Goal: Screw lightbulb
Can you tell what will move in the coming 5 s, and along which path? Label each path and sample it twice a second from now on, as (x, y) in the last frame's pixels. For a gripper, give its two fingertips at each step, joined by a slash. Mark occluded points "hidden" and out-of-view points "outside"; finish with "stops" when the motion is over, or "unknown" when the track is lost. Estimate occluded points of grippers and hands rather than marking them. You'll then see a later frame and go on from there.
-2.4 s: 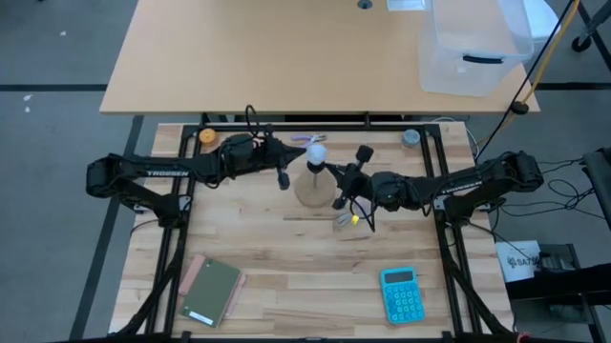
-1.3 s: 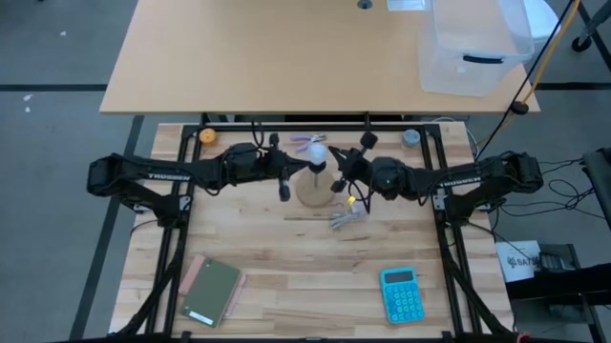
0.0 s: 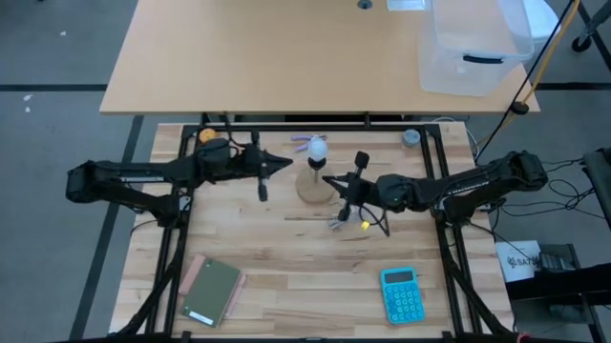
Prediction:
white light bulb: (317, 151) (317, 151) (317, 151) (317, 151) (317, 151) (317, 151) (318, 152) (320, 163) stops
lamp with round wooden base: (316, 182) (316, 182) (316, 182) (316, 182) (316, 182) (316, 182) (317, 184) (320, 193) stops
robot's left gripper: (292, 160)/(292, 160) (260, 164)/(260, 164) (262, 172)/(262, 172) (283, 165)/(284, 168) (309, 158)/(313, 169) (324, 161)/(327, 171) (326, 171)/(327, 172) (329, 186)/(329, 187) stops
robot's right gripper: (323, 177)/(323, 177) (351, 175)/(351, 175) (365, 179)/(365, 179) (367, 170)/(367, 169) (357, 172)/(360, 162) (355, 172)/(359, 161) (356, 170)/(359, 159) (347, 177)/(350, 165) (327, 175)/(335, 158) (318, 172)/(329, 155) (306, 170)/(319, 153)

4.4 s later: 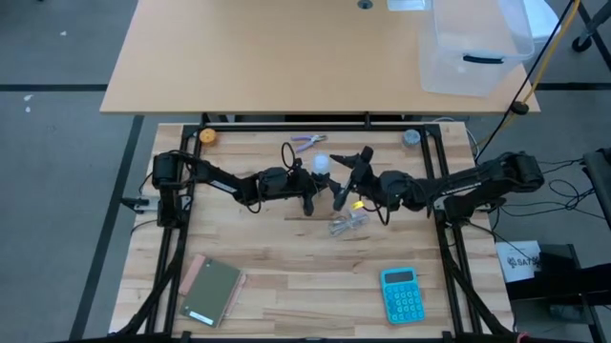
bundled power cord with plug: (348, 222) (348, 222) (349, 223) (349, 226) (347, 234) stops
robot's left gripper: (328, 187)/(329, 188) (328, 186)/(328, 188) (328, 186)/(329, 188) (329, 190)/(329, 192) (329, 203)/(329, 205) (329, 199)/(329, 201) (327, 184)/(328, 185) (325, 179)/(326, 180) (326, 183)/(327, 184) (327, 189)/(327, 191) (328, 198)/(328, 199)
robot's right gripper: (319, 172)/(330, 155) (309, 171)/(322, 153) (307, 169)/(318, 153) (310, 176)/(317, 158) (313, 192)/(311, 171) (314, 184)/(312, 161) (321, 172)/(326, 148) (313, 171)/(324, 151) (311, 170)/(319, 151) (310, 175)/(313, 156) (318, 176)/(316, 155)

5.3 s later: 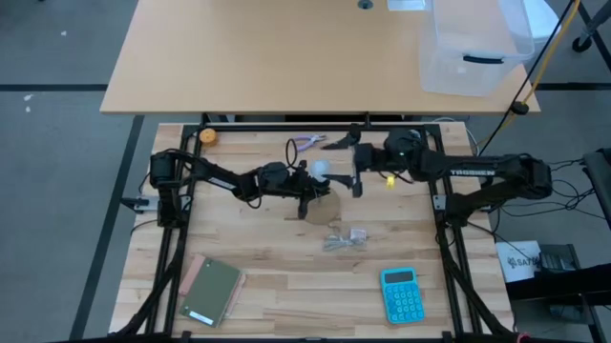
white light bulb: (320, 171) (319, 165) (318, 160) (317, 155) (317, 156) (319, 160) (319, 165) (319, 171) stops
lamp with round wooden base: (321, 202) (320, 197) (319, 193) (318, 189) (318, 189) (318, 191) (319, 196) stops
robot's left gripper: (327, 196)/(327, 198) (326, 183)/(326, 185) (324, 177)/(324, 179) (324, 178)/(325, 179) (324, 178)/(325, 179) (325, 181)/(325, 182) (327, 194)/(327, 196) (327, 196)/(327, 198) (327, 193)/(327, 195) stops
robot's right gripper: (322, 173)/(322, 148) (330, 167)/(339, 144) (314, 168)/(330, 150) (312, 161)/(329, 145) (307, 162)/(322, 144) (311, 165)/(319, 148) (313, 178)/(313, 158) (313, 181)/(313, 157) (317, 174)/(324, 149) (308, 172)/(324, 152) (305, 171)/(319, 155)

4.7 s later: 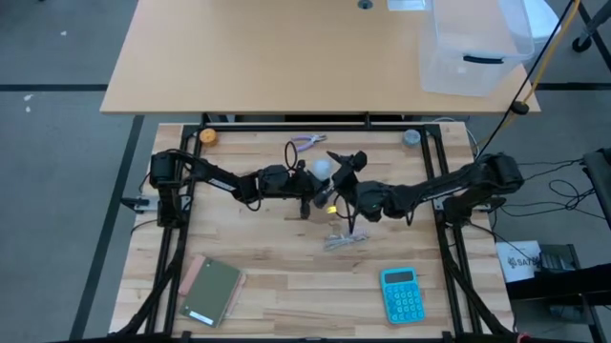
robot's right gripper: (309, 168)/(327, 151) (305, 172)/(315, 158) (305, 180)/(309, 162) (315, 184)/(311, 165) (314, 181)/(310, 161) (319, 182)/(318, 156) (318, 181)/(330, 157) (315, 184)/(331, 164) (310, 180)/(327, 164) (311, 177)/(320, 166) (311, 178)/(317, 162)

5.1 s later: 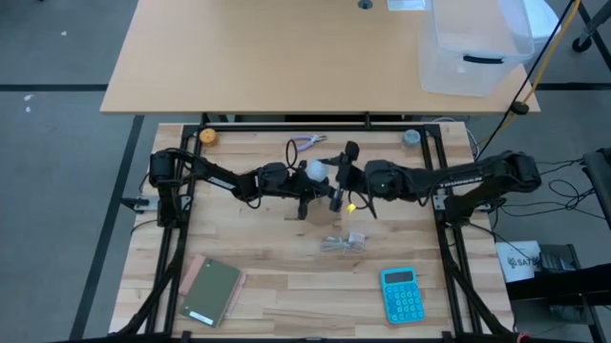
robot's right gripper: (311, 177)/(317, 160) (315, 170)/(323, 145) (350, 152)/(358, 123) (372, 165)/(377, 138) (367, 177)/(370, 156) (342, 180)/(346, 159) (321, 186)/(324, 165) (309, 187)/(313, 164) (316, 179)/(321, 156) (320, 180)/(325, 157) (323, 181)/(327, 158)

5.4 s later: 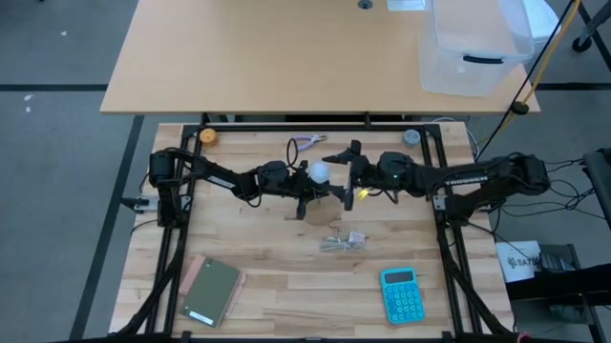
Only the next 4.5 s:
white light bulb: (320, 172) (319, 178) (319, 184) (319, 189) (318, 189) (317, 187) (317, 173) (318, 160) stops
lamp with round wooden base: (320, 203) (318, 208) (317, 212) (316, 216) (316, 217) (316, 216) (317, 204) (318, 192) stops
bundled power cord with plug: (344, 242) (340, 247) (336, 253) (333, 258) (331, 260) (331, 260) (333, 252) (335, 244) stops
robot's left gripper: (327, 198)/(327, 200) (327, 199)/(326, 201) (325, 207)/(325, 209) (323, 217)/(322, 218) (323, 216)/(322, 218) (324, 214)/(323, 216) (328, 189)/(328, 191) (323, 172)/(324, 173) stops
robot's right gripper: (318, 183)/(322, 159) (313, 181)/(316, 165) (317, 189)/(314, 172) (321, 199)/(314, 182) (320, 195)/(314, 178) (328, 188)/(322, 162) (330, 171)/(336, 146) (316, 172)/(329, 149) (307, 163)/(325, 143) (298, 157)/(317, 140)

